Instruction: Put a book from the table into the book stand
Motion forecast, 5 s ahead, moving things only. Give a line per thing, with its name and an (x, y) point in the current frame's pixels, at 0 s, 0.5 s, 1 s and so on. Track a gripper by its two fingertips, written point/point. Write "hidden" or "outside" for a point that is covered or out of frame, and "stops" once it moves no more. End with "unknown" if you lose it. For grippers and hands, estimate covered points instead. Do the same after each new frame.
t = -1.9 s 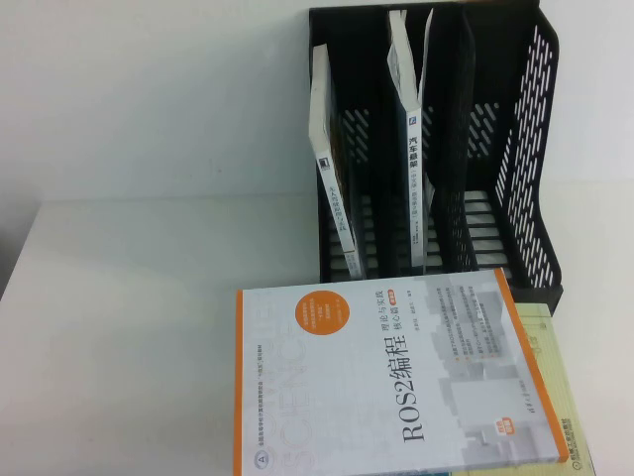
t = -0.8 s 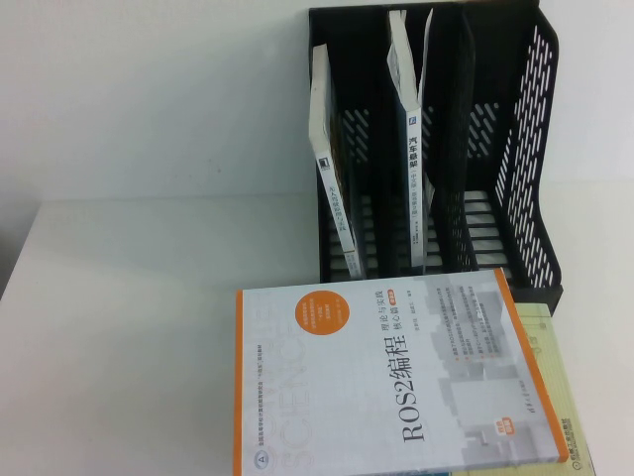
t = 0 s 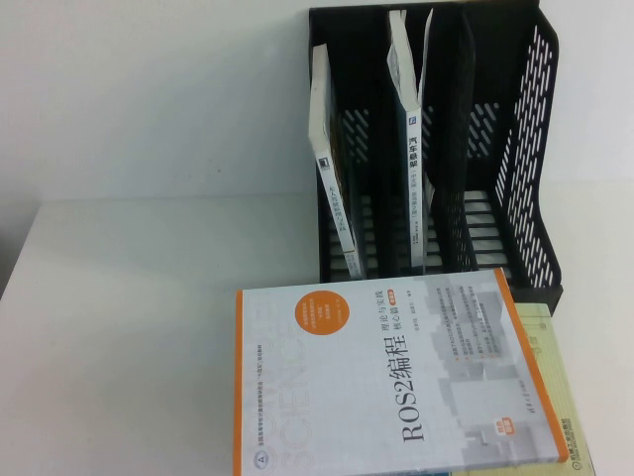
white ROS2 book with orange edges: (386, 377) (386, 377) (386, 377) (386, 377) (386, 377) (356, 378) (333, 379) (330, 379) (324, 381) (320, 379) (333, 366)
robot's left gripper: outside outside (140, 461)/(140, 461) (211, 347)/(211, 347) (241, 358)/(268, 334) (221, 365)/(244, 333) (165, 394)/(189, 361) (205, 407)/(214, 366) (243, 412)/(253, 374) (250, 388)/(252, 380) (238, 342)/(241, 335)
robot's right gripper: outside outside outside outside (572, 357)/(572, 357) (504, 370)/(504, 370) (483, 377)/(483, 377) (481, 376)/(481, 376) (477, 384)/(477, 384) (473, 393)/(473, 393) (492, 381)/(492, 381)

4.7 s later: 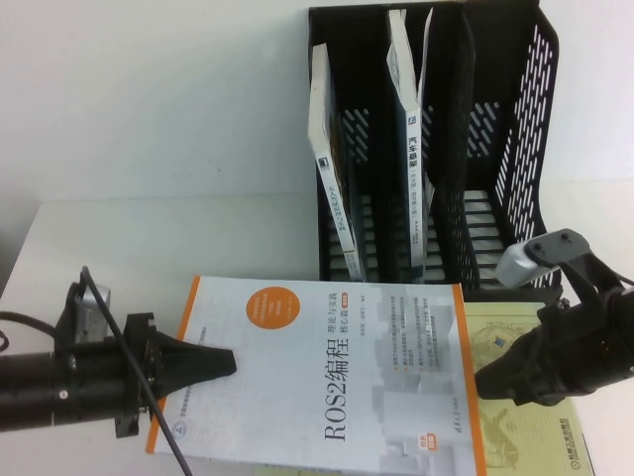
white ROS2 book with orange edges: (318, 377) (344, 358) (369, 339) (380, 313) (382, 194) (442, 63) (462, 89) (472, 116) (469, 134) (473, 139) (484, 146)
robot's left gripper: (247, 376)/(249, 369) (228, 317)/(232, 310) (264, 256)/(270, 251) (341, 272)/(351, 271) (354, 138)/(365, 134) outside (468, 31)/(480, 24) (481, 87)/(493, 81) (478, 109)/(489, 104) (486, 112)/(500, 107) (484, 74)/(536, 57)
robot's right gripper: (476, 392)/(476, 392) (502, 339)/(502, 339) (523, 280)/(523, 280) outside outside outside outside outside outside outside outside

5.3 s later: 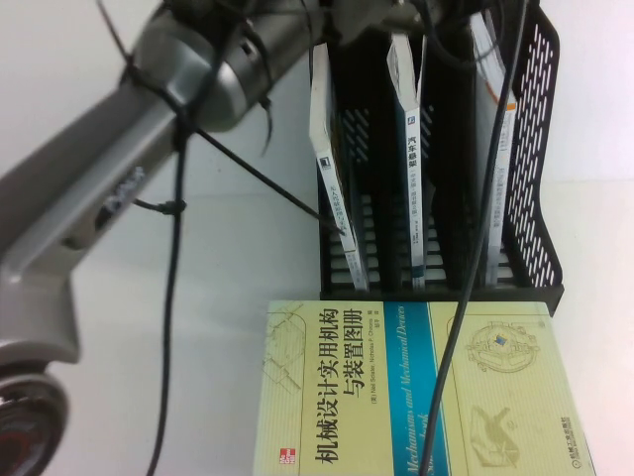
robot's left gripper: (494, 3)/outside outside (265, 78)/(266, 78) (281, 259)/(281, 259) (290, 272)/(291, 272) (27, 261)/(27, 261) outside outside outside outside outside

